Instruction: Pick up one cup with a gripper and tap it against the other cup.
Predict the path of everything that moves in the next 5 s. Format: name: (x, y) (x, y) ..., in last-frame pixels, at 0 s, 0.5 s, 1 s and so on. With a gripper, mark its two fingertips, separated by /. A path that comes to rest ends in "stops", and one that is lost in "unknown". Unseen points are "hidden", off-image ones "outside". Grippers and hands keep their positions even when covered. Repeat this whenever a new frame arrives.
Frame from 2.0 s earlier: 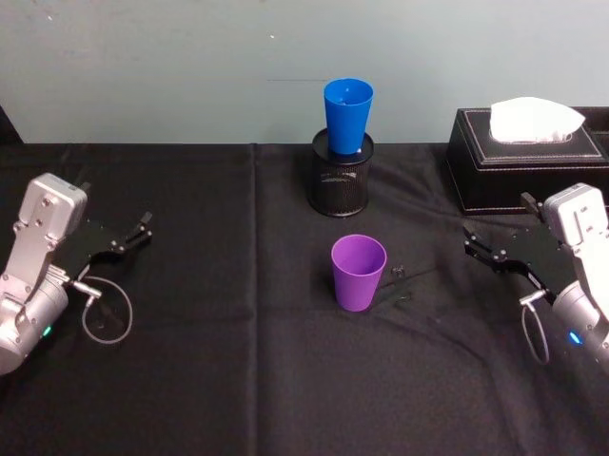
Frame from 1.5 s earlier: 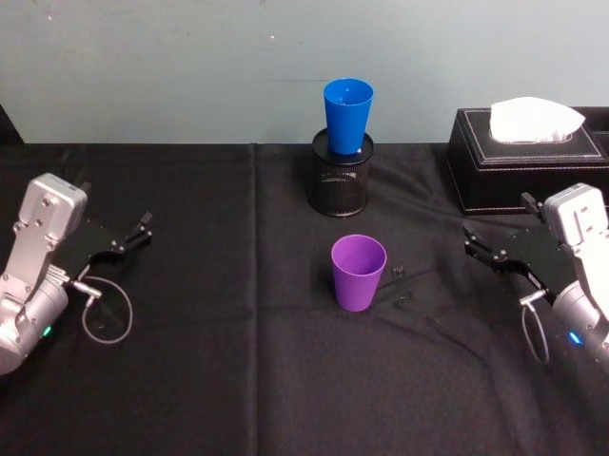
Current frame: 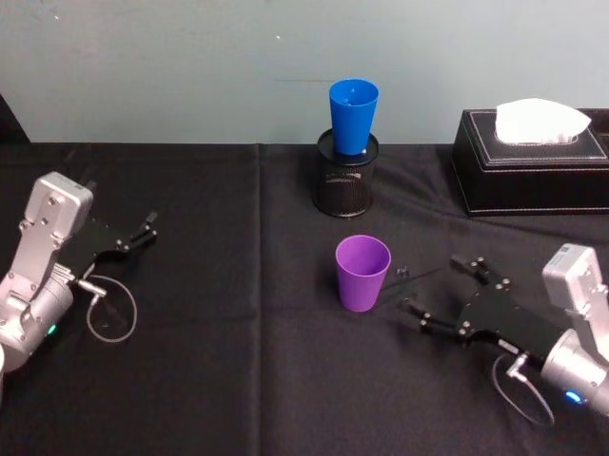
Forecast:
purple plastic cup: (360, 272) (360, 272) (361, 271) (358, 269) (360, 268) (359, 267) (358, 267) (357, 266) (360, 257) (368, 227) (371, 198)
right gripper: (403, 304)/(453, 259) (373, 313)/(411, 264) (350, 301)/(389, 257) (341, 289)/(383, 250) (336, 282)/(381, 245) (335, 276)/(378, 241) (335, 275)/(377, 242) (336, 273)/(375, 243) (339, 262)/(378, 234) (345, 230)/(385, 202) (348, 200)/(389, 172)

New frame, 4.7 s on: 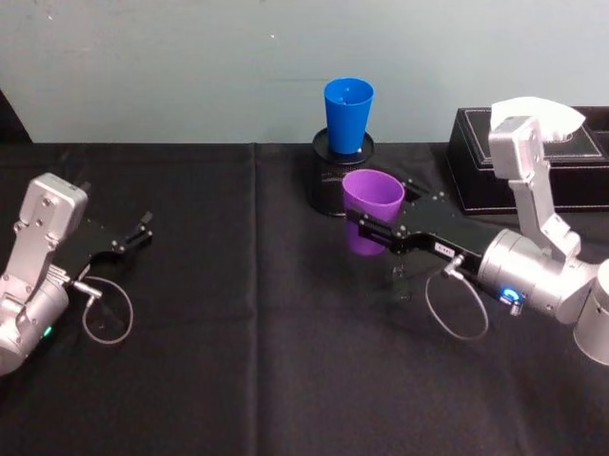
purple plastic cup: (371, 210) (370, 192) (367, 180) stops
right gripper: (348, 214)/(388, 185) (346, 194)/(388, 166) (343, 180)/(385, 153) stops

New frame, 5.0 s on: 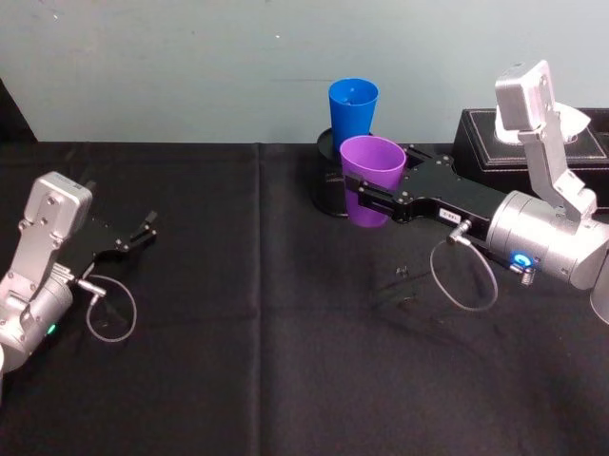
purple plastic cup: (371, 180) (366, 179) (359, 165) (352, 151) (348, 140) (344, 129) stops
right gripper: (346, 181)/(389, 154) (342, 177)/(384, 154) (334, 162)/(376, 142) (328, 147)/(370, 129) (324, 136)/(366, 119) (321, 124)/(362, 108) stops

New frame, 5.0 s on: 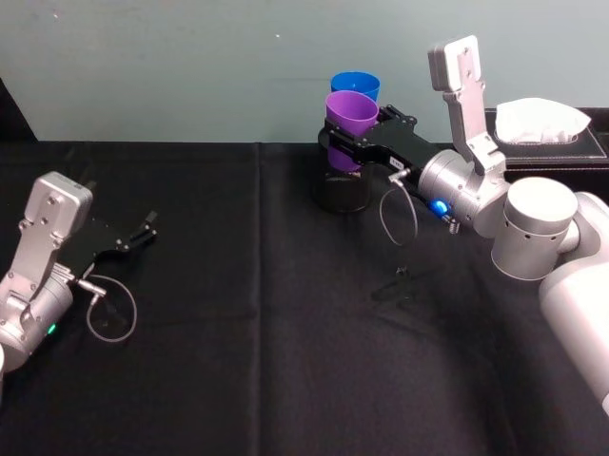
purple plastic cup: (349, 129) (349, 129) (349, 129) (349, 129) (349, 164) (350, 201) (358, 244) (359, 262) stops
right gripper: (325, 125)/(366, 109) (325, 125)/(366, 109) (325, 125)/(366, 109) (325, 125)/(366, 109) (325, 163)/(367, 141) (326, 203)/(370, 175) (334, 249)/(377, 218) (335, 267)/(377, 236) stops

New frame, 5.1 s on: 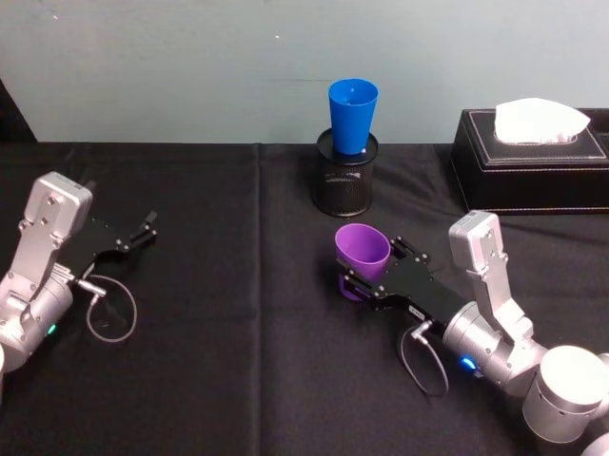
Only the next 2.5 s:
right gripper: (338, 264)/(381, 237) (333, 266)/(381, 234) (351, 237)/(404, 207) (368, 207)/(427, 180) (401, 213)/(462, 195) (427, 219)/(490, 208)

